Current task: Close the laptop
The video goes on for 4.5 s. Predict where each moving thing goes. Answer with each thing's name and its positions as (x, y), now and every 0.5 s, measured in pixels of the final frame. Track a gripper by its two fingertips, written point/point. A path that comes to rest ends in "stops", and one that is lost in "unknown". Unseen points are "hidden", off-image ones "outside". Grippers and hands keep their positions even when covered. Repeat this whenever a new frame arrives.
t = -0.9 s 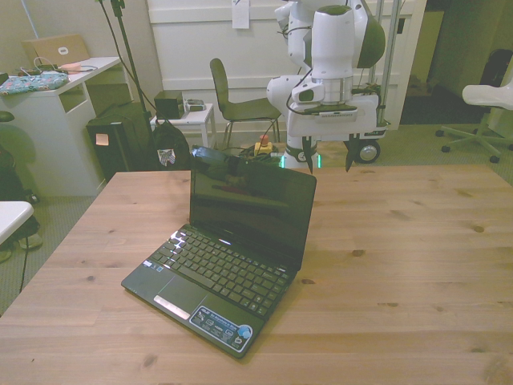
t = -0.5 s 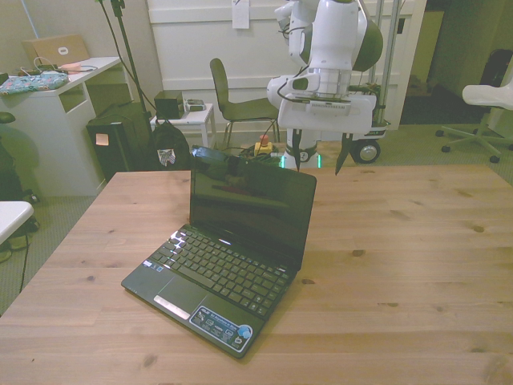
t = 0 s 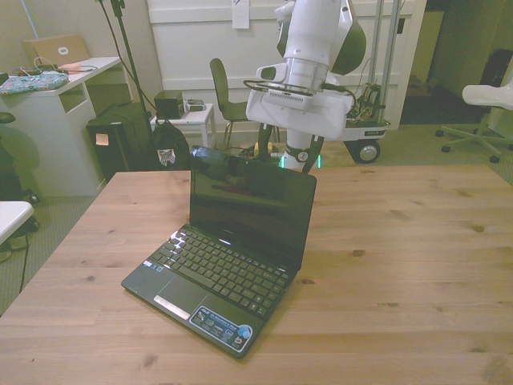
black laptop: (225, 251) (225, 251) (225, 251) (222, 255) (215, 266) (208, 277) (206, 287) (205, 290) stops
robot gripper: (262, 167)/(302, 177) (256, 167)/(290, 176) (254, 168)/(277, 174) (242, 174)/(255, 177) (208, 187)/(216, 189) (174, 200)/(178, 201) (147, 232)/(151, 234) (146, 245)/(150, 246) (150, 252)/(154, 253) (155, 259)/(159, 260)

